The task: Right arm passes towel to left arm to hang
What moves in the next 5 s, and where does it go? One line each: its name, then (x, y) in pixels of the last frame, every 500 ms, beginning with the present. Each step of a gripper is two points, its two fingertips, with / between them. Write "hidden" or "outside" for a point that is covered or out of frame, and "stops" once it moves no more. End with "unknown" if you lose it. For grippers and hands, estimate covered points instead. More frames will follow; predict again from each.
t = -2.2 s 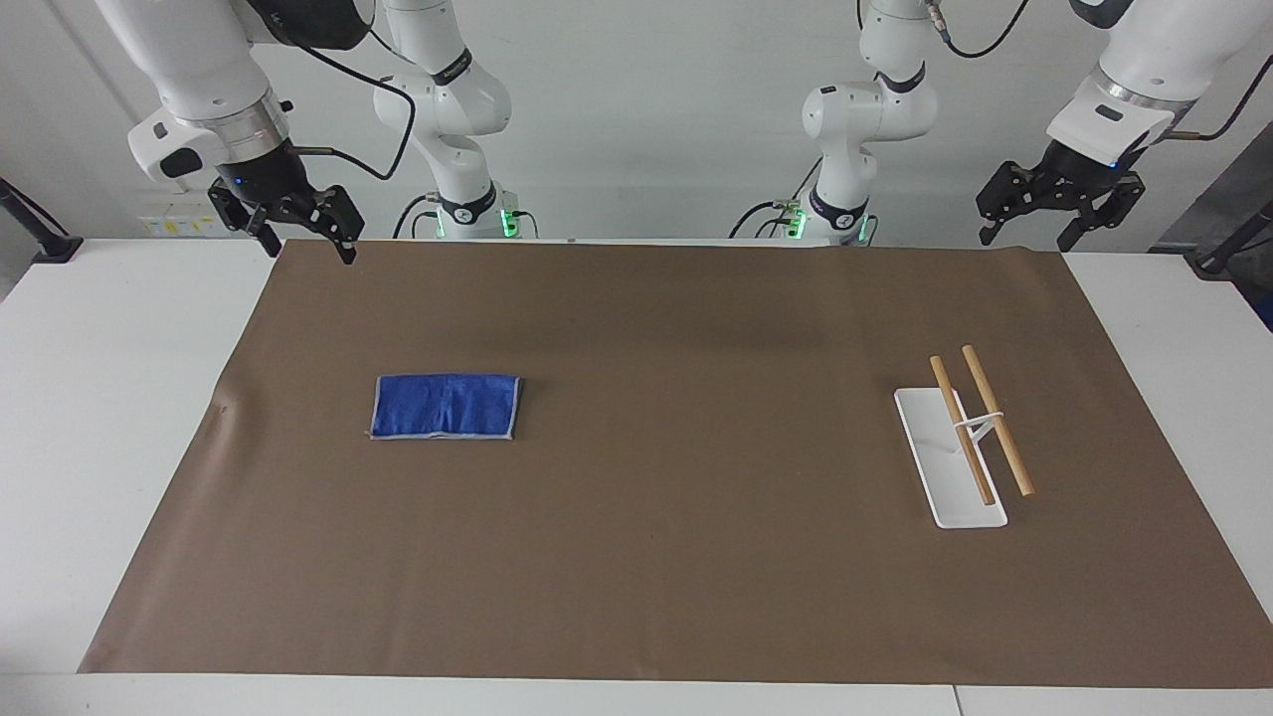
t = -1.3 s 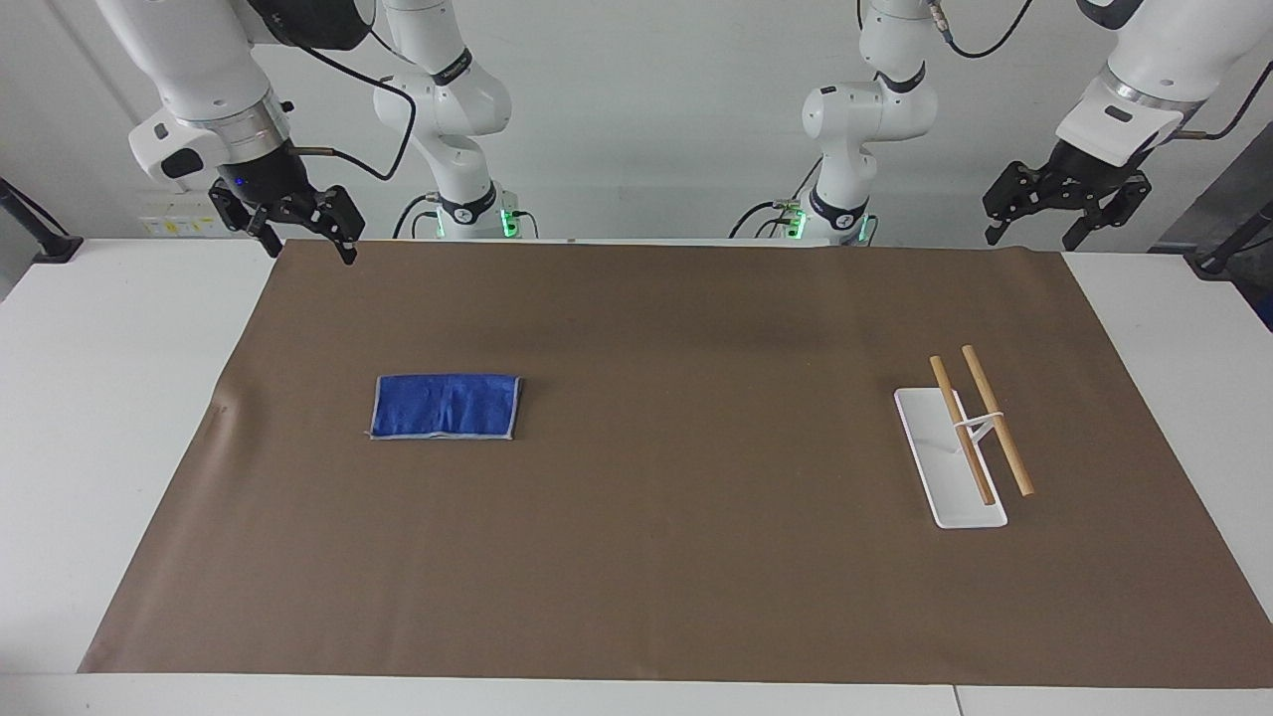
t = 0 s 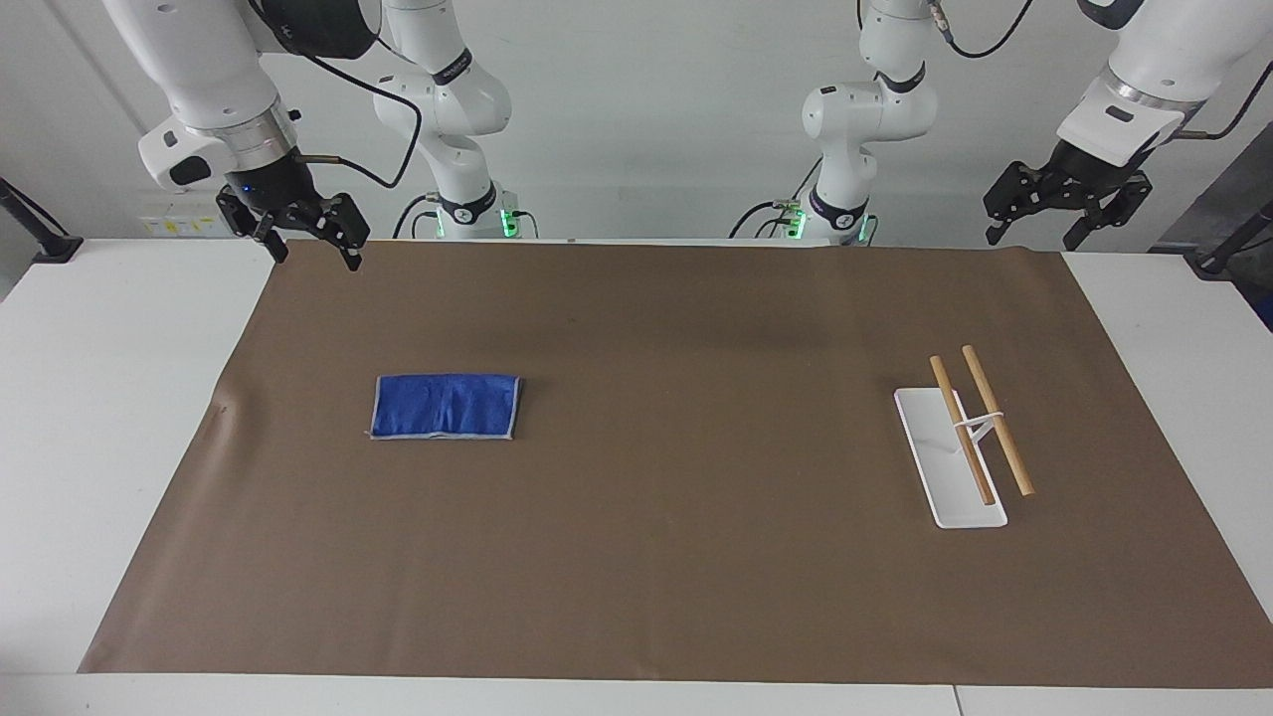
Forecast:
blue towel: (446, 406) (446, 406) (446, 406) (446, 406) (446, 406) (446, 406) (446, 407) (452, 412) (477, 420) (502, 421) (548, 406)
robot's right gripper: (287, 260)/(356, 267) (324, 313)/(391, 317) (377, 373)/(438, 374) (397, 408)/(454, 409) (409, 415)/(462, 415) (415, 413)/(467, 413) (423, 413)/(466, 413) (443, 416)/(446, 416) (460, 412)/(463, 412) (502, 408)/(505, 408) (576, 386)/(578, 385)

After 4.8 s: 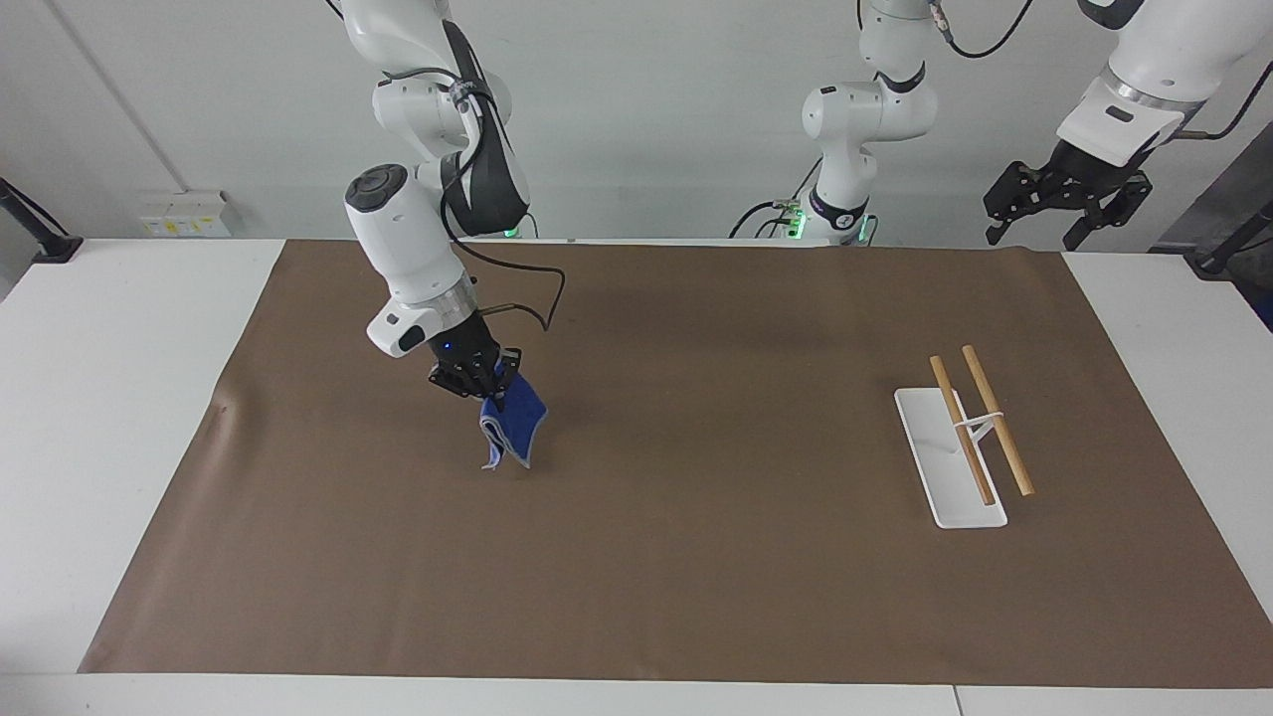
blue towel: (513, 420) (609, 381) (715, 326) (743, 309) (757, 303) (763, 297) (766, 294) (766, 295) (777, 305) (807, 330) (853, 352)
robot's left gripper: (992, 239)/(1065, 244) (969, 243)/(1043, 250) (920, 264)/(984, 270) (873, 279)/(922, 280) (824, 285)/(854, 278) (807, 298)/(815, 282) (801, 302)/(793, 281) (794, 309)/(785, 294) (792, 305)/(792, 304) (820, 314)/(820, 313) (889, 336)/(888, 335)
robot's right gripper: (548, 396)/(551, 395) (617, 368)/(619, 367) (689, 328)/(690, 326) (728, 309)/(729, 307) (746, 298)/(746, 296) (755, 291)/(756, 289) (755, 291)/(756, 289) (754, 291)/(755, 289) (752, 294)/(753, 292) (722, 318)/(734, 296) (655, 354)/(689, 317)

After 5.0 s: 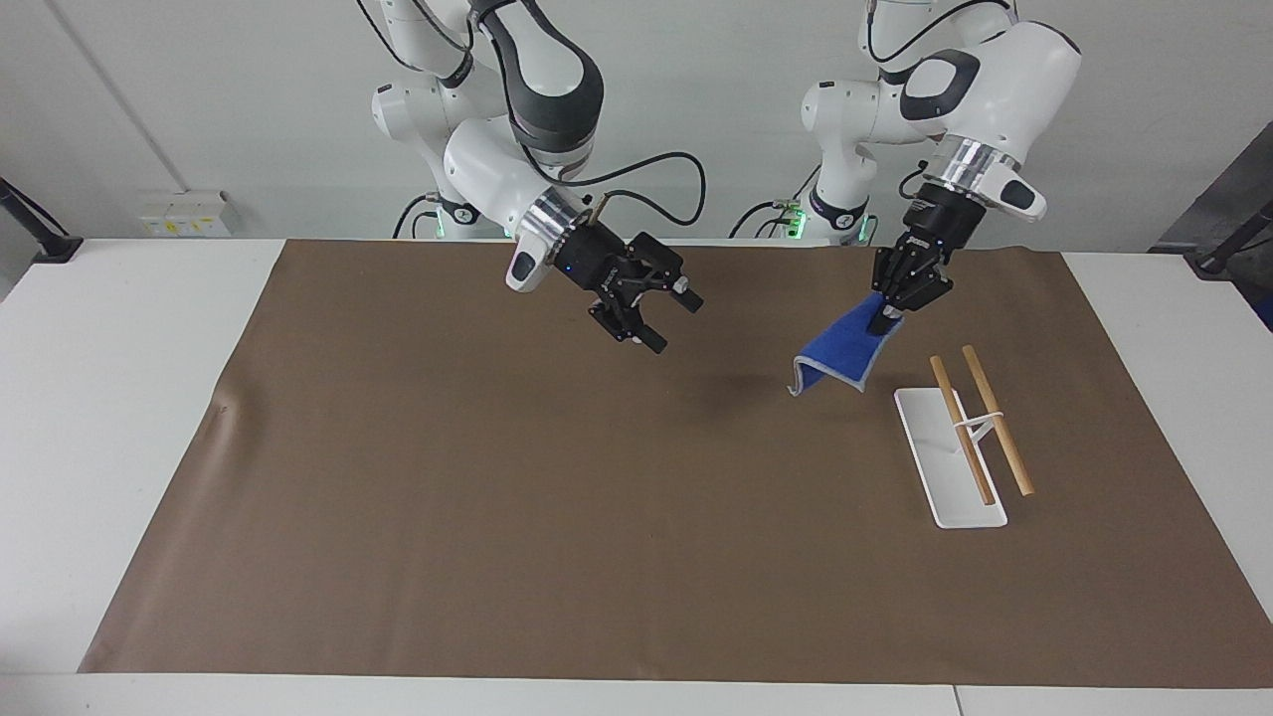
blue towel: (845, 348) (935, 392) (985, 420) (1005, 422) (1008, 422) (994, 428) (973, 434) stops
robot's left gripper: (883, 333)/(882, 333) (959, 372)/(958, 371) (1029, 403)/(1027, 402) (1081, 411)/(1080, 410) (1091, 412)/(1089, 412) (1124, 412)/(1070, 402) (1165, 400)/(1096, 389) (1118, 415)/(1056, 391) (1048, 431)/(1016, 397) (1029, 420)/(1052, 397) (1002, 341)/(1066, 331)
robot's right gripper: (660, 350)/(694, 313) (583, 396)/(633, 361) (514, 415)/(573, 382) (463, 382)/(529, 365) (419, 329)/(491, 327) (325, 277)/(396, 285) (273, 245)/(344, 254) (275, 242)/(346, 251) (281, 235)/(351, 243) (292, 244)/(363, 249) (292, 245)/(363, 251)

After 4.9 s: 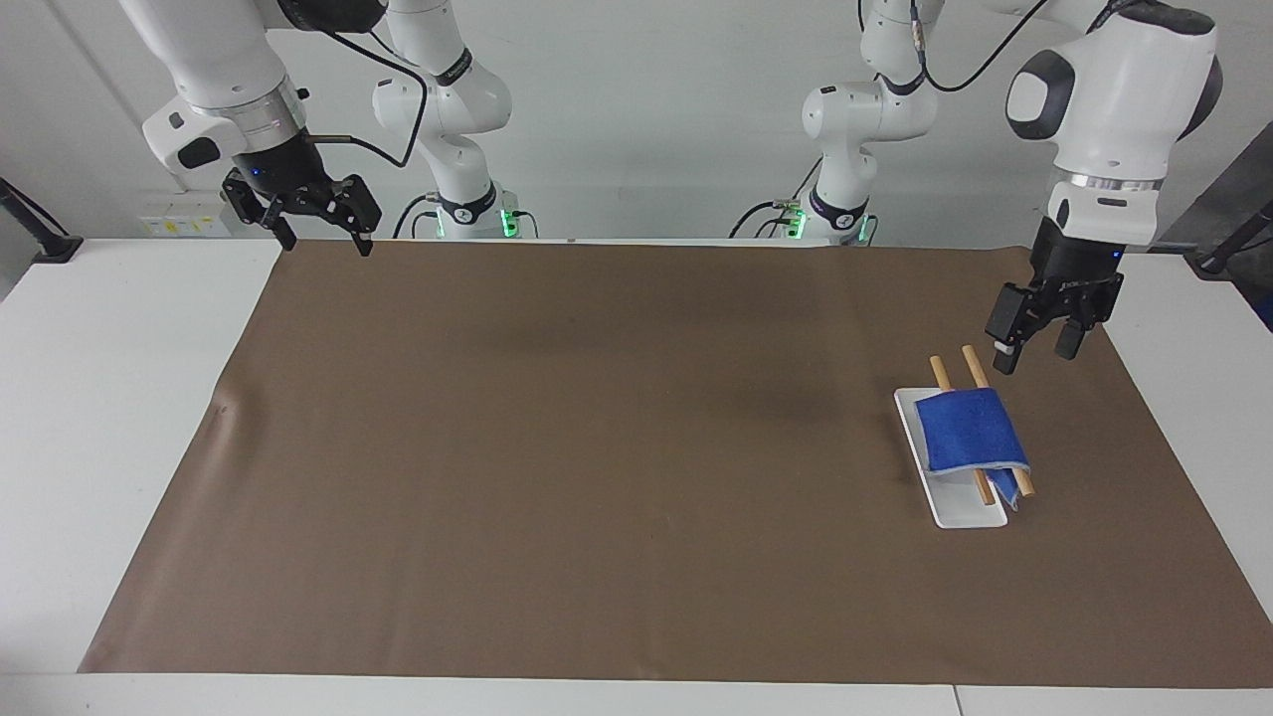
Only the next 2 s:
robot's left gripper: (1007, 366)/(1064, 353) (991, 292)/(1065, 291) (991, 250)/(1065, 257) (987, 239)/(1062, 248) (965, 233)/(1040, 244)

